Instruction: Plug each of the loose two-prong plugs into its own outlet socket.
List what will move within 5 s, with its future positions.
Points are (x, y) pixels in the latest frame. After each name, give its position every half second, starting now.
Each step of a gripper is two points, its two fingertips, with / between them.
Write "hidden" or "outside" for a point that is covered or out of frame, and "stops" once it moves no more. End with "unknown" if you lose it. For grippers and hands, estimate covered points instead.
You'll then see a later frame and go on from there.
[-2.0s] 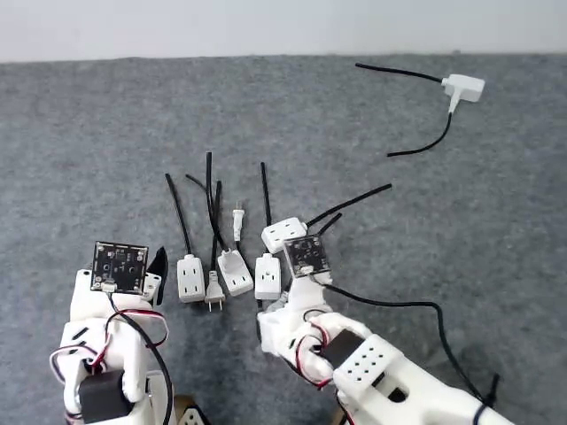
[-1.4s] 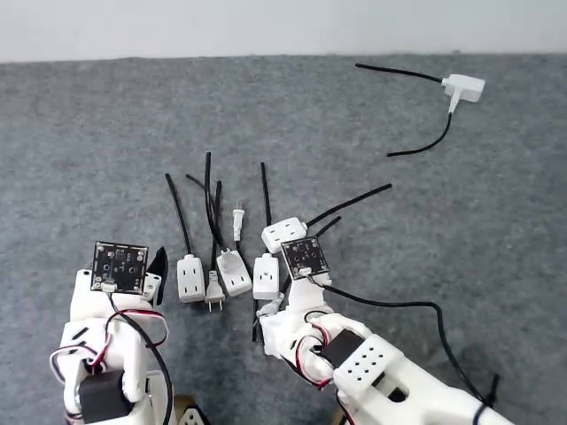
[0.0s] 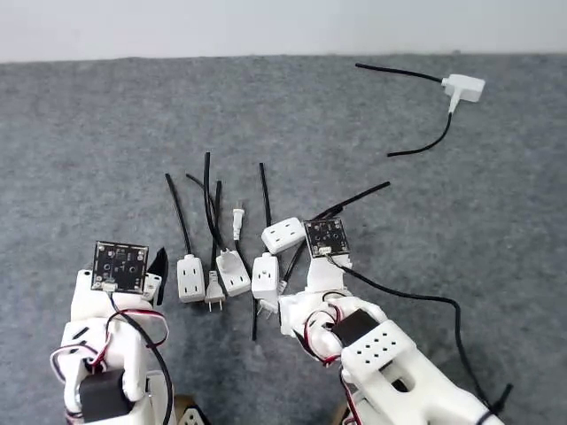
white two-prong plug with black cord: (287, 274) (287, 274) (287, 274) (287, 274) (287, 276) (288, 279) (286, 287) (282, 299) stops
white single-outlet socket with black cord: (265, 260) (265, 260) (265, 260) (264, 259) (264, 253) (263, 247) stops
right gripper: (285, 299)/(311, 285) (272, 299)/(299, 285) (269, 301)/(298, 287) (267, 295)/(295, 283) (271, 294)/(298, 285) (276, 293)/(301, 286) (276, 297)/(301, 290) (271, 307)/(297, 297) (271, 312)/(296, 302) (264, 319)/(291, 308) (265, 321)/(291, 310)

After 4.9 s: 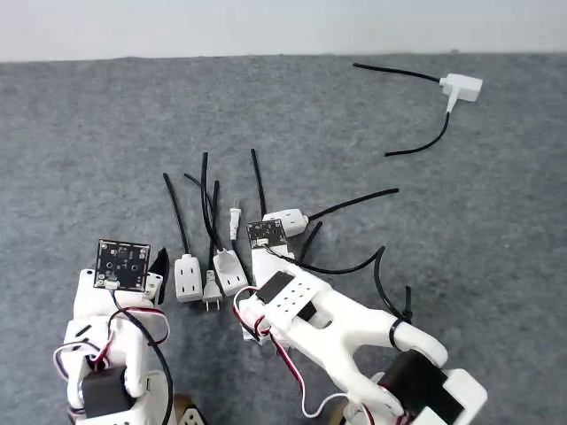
white two-prong plug with black cord: (283, 300) (283, 300) (286, 303) (289, 296) (288, 251) (288, 206) (282, 177) (257, 208) (243, 229) (238, 219) (232, 205)
left gripper: (110, 245)/(165, 247) (110, 245)/(165, 247) (110, 245)/(165, 247) (115, 243)/(169, 246) (140, 232)/(191, 242) (164, 221)/(213, 238) (194, 215)/(240, 242) (235, 228)/(280, 273) (244, 233)/(285, 284) (244, 239)/(291, 289) (245, 248)/(299, 296)
right gripper: (264, 321)/(291, 311) (271, 318)/(291, 309) (276, 318)/(291, 311) (280, 309)/(290, 305) (281, 268)/(293, 261) (282, 226)/(295, 217) (278, 198)/(292, 188) (256, 228)/(270, 216) (243, 246)/(258, 233) (241, 238)/(255, 225) (237, 224)/(252, 209)

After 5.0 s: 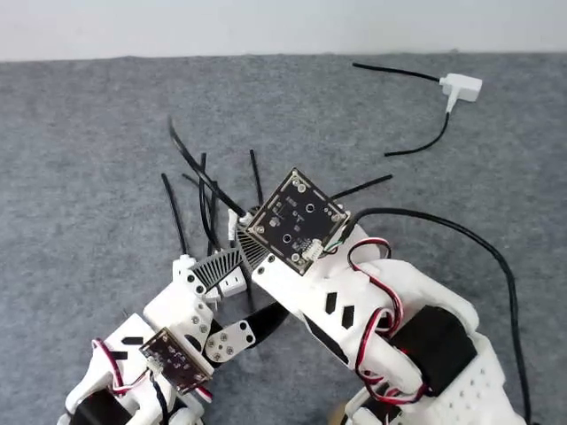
white two-prong plug with black cord: (232, 205) (232, 238) (228, 213) (242, 229) (273, 266) (297, 289) (318, 247) (340, 205) (319, 185) (286, 196) (265, 199)
left gripper: (245, 248)/(299, 296) (239, 242)/(288, 295) (241, 243)/(291, 297) (242, 235)/(289, 285) (242, 222)/(284, 268) (238, 220)/(289, 256) (207, 203)/(257, 227) (175, 186)/(226, 199) (129, 189)/(179, 190) stops
right gripper: (237, 224)/(252, 209) (238, 260)/(252, 244) (232, 236)/(246, 219) (243, 254)/(255, 234) (252, 284)/(264, 266) (270, 289)/(281, 270) (292, 249)/(306, 235) (315, 209)/(330, 199) (298, 208)/(311, 202) (272, 220)/(284, 216) (257, 224)/(269, 220)

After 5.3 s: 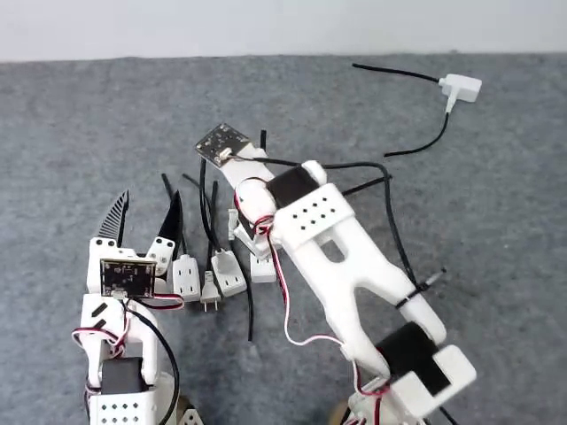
white two-prong plug with black cord: (258, 197) (258, 199) (252, 205) (255, 204) (257, 202) (260, 200) (258, 203) (254, 202) (246, 194) (223, 164) (204, 148)
left gripper: (128, 189)/(178, 189) (128, 189)/(178, 189) (128, 189)/(178, 189) (128, 189)/(178, 189) (128, 189)/(178, 189) (128, 189)/(178, 189) (128, 189)/(178, 189) (128, 189)/(178, 189) (128, 189)/(178, 189) (148, 189)/(199, 194) (159, 189)/(210, 195)
right gripper: (253, 224)/(265, 220) (254, 228)/(266, 224) (251, 235)/(262, 231) (252, 233)/(263, 229) (253, 231)/(265, 227) (254, 228)/(266, 225) (253, 232)/(265, 228) (251, 231)/(262, 228) (246, 224)/(258, 221) (224, 197)/(236, 191) (210, 185)/(223, 178)

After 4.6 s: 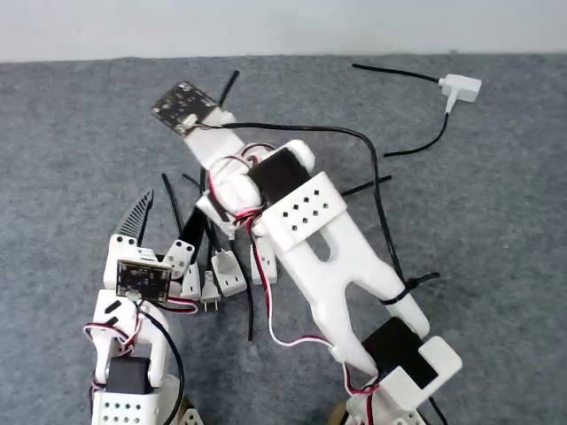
white two-prong plug with black cord: (217, 157) (200, 146) (196, 147) (193, 147) hidden hidden hidden hidden hidden (189, 257) (208, 269)
left gripper: (153, 189)/(205, 195) (160, 189)/(211, 196) (166, 194)/(216, 204) (170, 197)/(220, 209) (166, 195)/(216, 206) (163, 193)/(213, 204) (139, 205)/(185, 210) (86, 240)/(120, 231) (32, 276)/(56, 251) (0, 297)/(17, 264) (0, 297)/(19, 265)
right gripper: (219, 190)/(231, 184) (208, 183)/(221, 176) (206, 182)/(218, 175) (204, 184)/(216, 176) (206, 194)/(218, 187) (207, 204)/(220, 197) (202, 216)/(214, 208) (187, 230)/(197, 221) (171, 243)/(179, 235) (168, 256)/(175, 247) (183, 267)/(189, 258)

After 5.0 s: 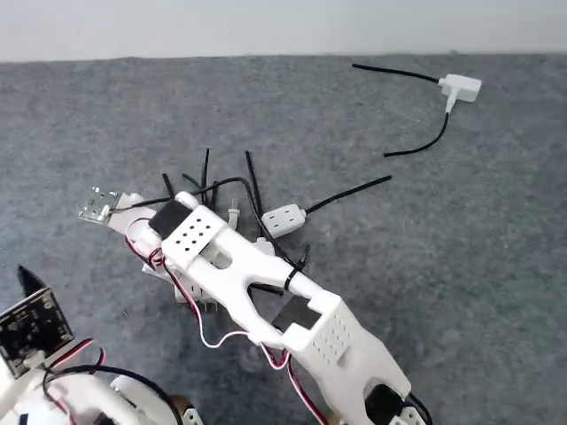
left gripper: (0, 297)/(19, 265) (0, 297)/(19, 265) (0, 297)/(22, 267) (0, 276)/(50, 252) (30, 244)/(92, 231) (60, 213)/(135, 209) (72, 201)/(156, 203) (80, 195)/(163, 199) (90, 188)/(165, 193) (112, 195)/(177, 205) (103, 196)/(171, 203)
right gripper: (183, 267)/(189, 258) (189, 262)/(195, 253) (190, 260)/(196, 251) (184, 255)/(190, 246) (187, 232)/(195, 223) (191, 210)/(200, 200) (186, 218)/(196, 208) (186, 225)/(196, 215) (190, 226)/(200, 215) stops

